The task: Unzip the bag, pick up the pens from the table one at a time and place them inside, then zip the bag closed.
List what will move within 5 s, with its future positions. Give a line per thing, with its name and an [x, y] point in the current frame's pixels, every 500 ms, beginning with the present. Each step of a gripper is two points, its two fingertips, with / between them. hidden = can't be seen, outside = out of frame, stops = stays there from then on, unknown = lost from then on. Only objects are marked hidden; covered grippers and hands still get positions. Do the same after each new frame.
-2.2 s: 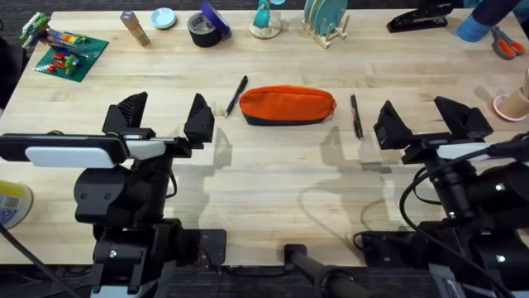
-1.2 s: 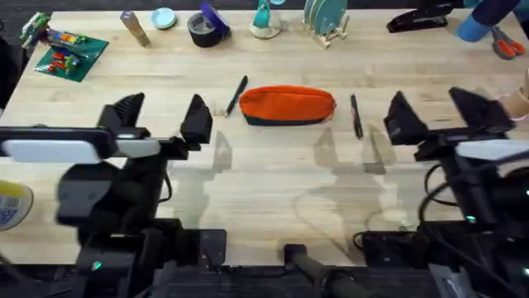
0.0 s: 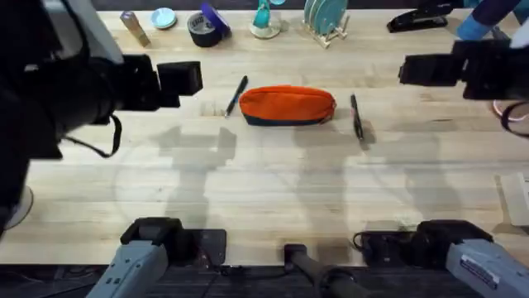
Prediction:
robot's left gripper: [131, 70]/[185, 70] [159, 73]/[205, 72] [172, 54]/[215, 65] [204, 43]/[230, 68] [234, 58]/[243, 88] [249, 74]/[254, 101] [256, 80]/[259, 104] [257, 91]/[257, 91] stops
robot's right gripper: [406, 71]/[455, 72] [393, 72]/[438, 74] [393, 72]/[438, 74] [394, 62]/[440, 65] [394, 60]/[440, 63] [394, 60]/[440, 63] [394, 60]/[440, 63] [394, 61]/[440, 64] [394, 66]/[439, 68] [368, 82]/[405, 86] [352, 90]/[382, 93]

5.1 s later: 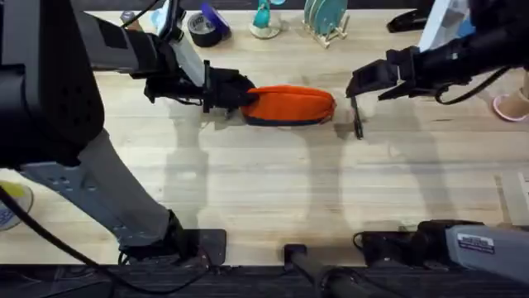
robot's right gripper: [350, 92]/[379, 95] [346, 97]/[372, 99] [350, 93]/[376, 95] [344, 100]/[368, 103] [340, 100]/[362, 102] [333, 103]/[351, 99] [326, 109]/[342, 102] [322, 110]/[335, 105] [322, 111]/[332, 107] [326, 109]/[329, 108] [328, 109]/[328, 109]

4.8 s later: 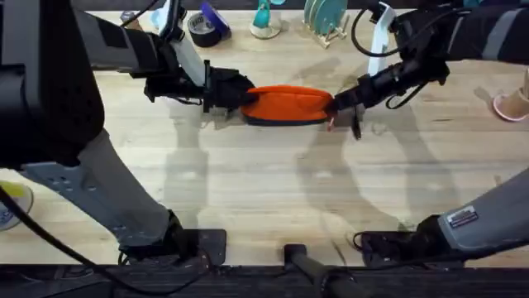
robot's right gripper: [327, 109]/[328, 109] [330, 117]/[330, 116] [338, 101]/[338, 101] [334, 101]/[334, 101] [323, 93]/[323, 93] [305, 93]/[305, 93] [286, 90]/[286, 90] [272, 85]/[272, 85] [260, 85]/[260, 85] [257, 84]/[257, 84] [253, 87]/[253, 87]

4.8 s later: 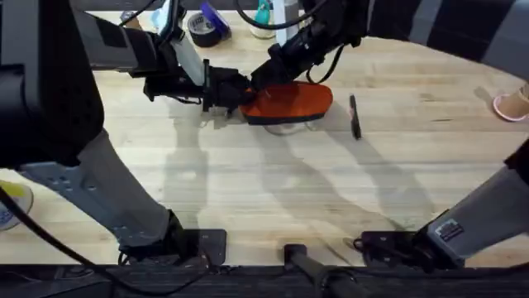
robot's left gripper: [256, 91]/[256, 91] [256, 91]/[256, 91] [257, 91]/[257, 91] [257, 89]/[257, 90] [254, 81]/[258, 107] [247, 63]/[253, 94] [230, 27]/[247, 65] [212, 32]/[240, 70] [208, 56]/[236, 89] stops
robot's right gripper: [253, 87]/[253, 87] [254, 88]/[254, 88] [236, 96]/[259, 85] [239, 92]/[263, 81] [244, 72]/[271, 60] [261, 58]/[290, 51] [283, 37]/[313, 33] [309, 60]/[335, 47] [336, 75]/[358, 56] [351, 65]/[351, 65] [358, 64]/[358, 64]

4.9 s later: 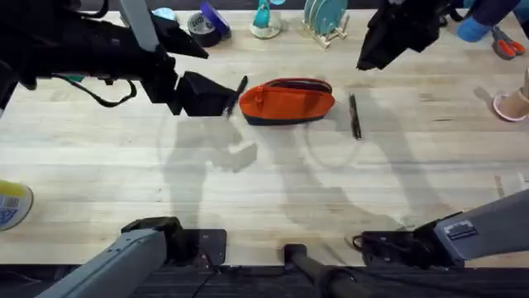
robot's right gripper: [358, 64]/[358, 64] [352, 63]/[352, 63] [332, 74]/[332, 74] [324, 85]/[324, 85] [321, 88]/[321, 88] [317, 92]/[317, 92] [315, 94]/[315, 94] [313, 97]/[313, 97] [312, 109]/[311, 87] [309, 106]/[312, 85] [311, 81]/[321, 60]

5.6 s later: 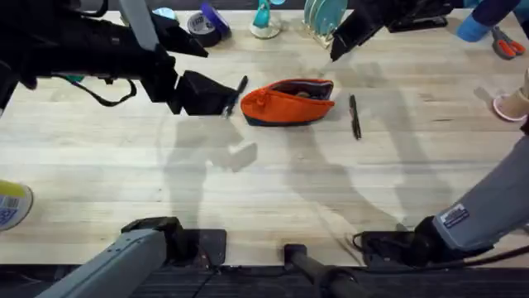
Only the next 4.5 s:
robot's right gripper: [334, 55]/[357, 41] [353, 48]/[387, 38] [380, 56]/[425, 47] [374, 53]/[420, 53] [354, 80]/[394, 82] [346, 98]/[380, 99] [347, 107]/[377, 108] [346, 113]/[373, 113] [348, 114]/[371, 112] [356, 111]/[357, 111]

